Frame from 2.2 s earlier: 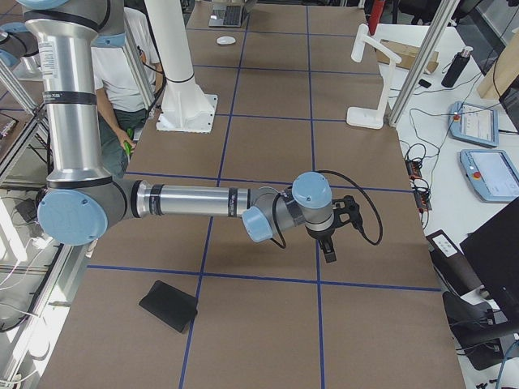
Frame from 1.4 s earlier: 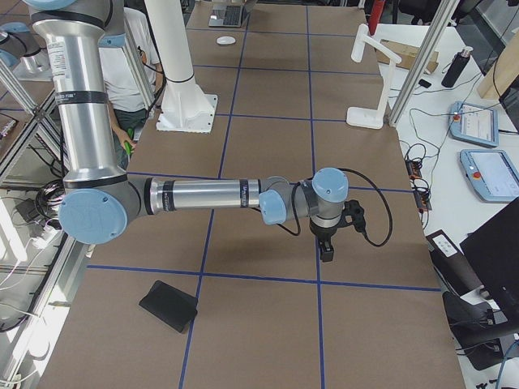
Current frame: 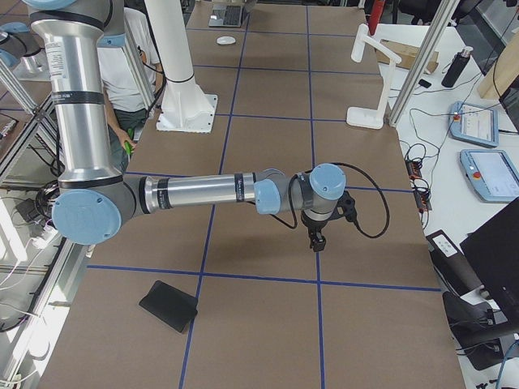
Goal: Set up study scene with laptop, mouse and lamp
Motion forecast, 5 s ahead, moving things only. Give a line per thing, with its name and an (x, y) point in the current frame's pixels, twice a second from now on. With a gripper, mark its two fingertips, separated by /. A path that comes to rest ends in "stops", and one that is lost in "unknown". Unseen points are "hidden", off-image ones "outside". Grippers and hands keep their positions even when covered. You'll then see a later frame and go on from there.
grey open laptop: (231, 13) (231, 13) (231, 13) (231, 13) (231, 13) (231, 13) (231, 13) (231, 13) (232, 12) (246, 13) (267, 15)
robot's right gripper: (304, 221)/(313, 247) (303, 221)/(313, 246) (296, 224)/(307, 248) (293, 222)/(304, 246) stops

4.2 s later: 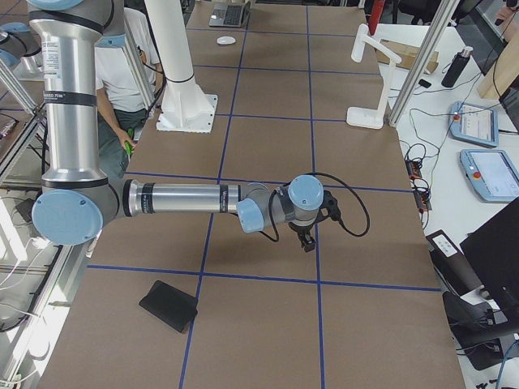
grey open laptop: (233, 11) (254, 13) (275, 16) (292, 21) (299, 35) (290, 53) (278, 70) (287, 78) (299, 84) (306, 89) (310, 92)
robot's left gripper: outside outside outside outside outside (308, 14)/(309, 14) (295, 35)/(296, 36) (306, 50)/(307, 50) (321, 59)/(322, 59) (329, 63)/(330, 63) (334, 68)/(335, 68)
robot's right gripper: (293, 221)/(304, 245) (293, 222)/(304, 247) (292, 225)/(302, 249) (298, 221)/(306, 247) (306, 225)/(313, 251) (307, 228)/(314, 253) (306, 229)/(311, 255) (305, 231)/(310, 257) stops

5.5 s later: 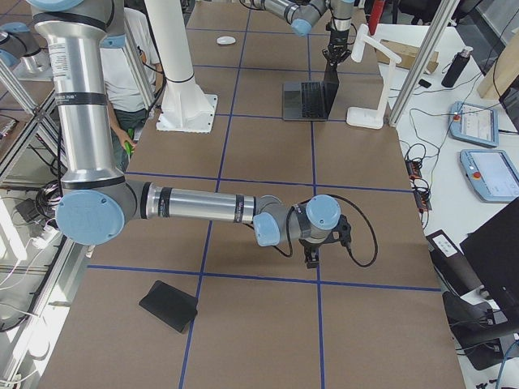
robot's left gripper: (332, 72)/(333, 72) (331, 74)/(333, 74) (329, 74)/(334, 74) (312, 60)/(330, 59) (291, 36)/(308, 37) (284, 21)/(295, 25) (287, 12)/(295, 16) (287, 9)/(294, 13) stops
robot's right gripper: (304, 235)/(308, 261) (304, 235)/(308, 261) (304, 235)/(309, 261) (306, 232)/(311, 258) (297, 231)/(302, 258) (260, 252)/(270, 278) (225, 284)/(238, 309) (204, 288)/(216, 314) (198, 285)/(208, 311) (191, 289)/(200, 315) (193, 299)/(200, 325)

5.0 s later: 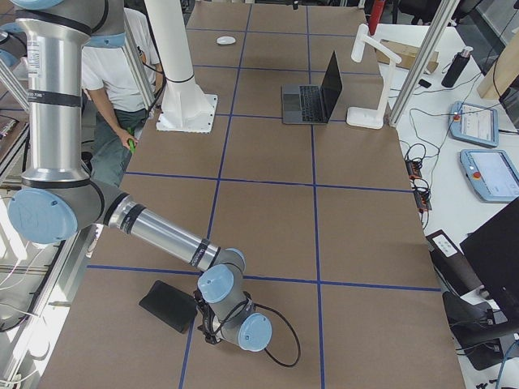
robot's right gripper: (193, 299)/(200, 325) (194, 298)/(203, 322) (197, 296)/(209, 319) (186, 297)/(195, 321) (180, 297)/(188, 321) (182, 300)/(191, 323) (174, 303)/(184, 326) (169, 303)/(179, 326) (169, 298)/(177, 323) (171, 296)/(179, 320) (174, 297)/(179, 315)

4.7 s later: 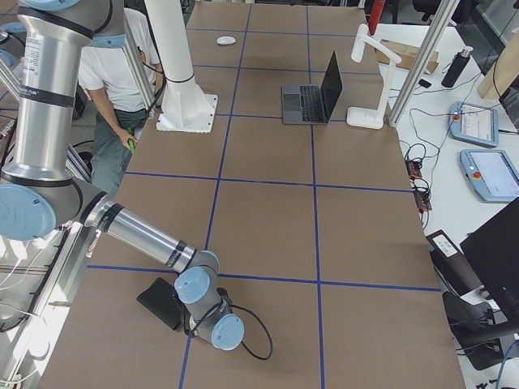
black mouse pad: (165, 303) (171, 299) (177, 295) (200, 281) (253, 246) (273, 216) (293, 186) (300, 169) (301, 156) (297, 152) (296, 150)
robot's right gripper: (173, 295)/(180, 317) (174, 298)/(179, 313) (178, 303)/(178, 303) (201, 270)/(201, 271) (263, 211)/(263, 212) (286, 171)/(286, 172) (303, 161)/(303, 162) (311, 146)/(311, 146) (306, 135)/(306, 135) (303, 130)/(303, 131) (303, 130)/(303, 131)

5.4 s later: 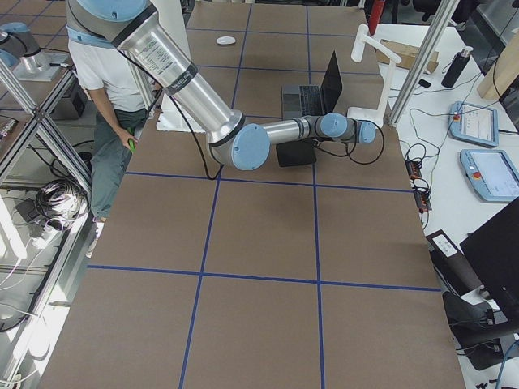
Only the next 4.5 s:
robot's left gripper: (282, 1)/(289, 5) (281, 0)/(288, 3) outside/(288, 2) outside/(288, 1) outside/(288, 1) outside/(288, 1) outside/(286, 2) outside/(270, 5) (262, 6)/(262, 13) (250, 15)/(252, 22)
robot's right gripper: (303, 131)/(303, 131) (305, 128)/(304, 134) (312, 129)/(310, 136) (322, 130)/(320, 138) (321, 145)/(318, 157) (315, 175)/(312, 183) (305, 204)/(305, 214) (297, 212)/(300, 233) (296, 209)/(301, 235) (296, 205)/(302, 230)

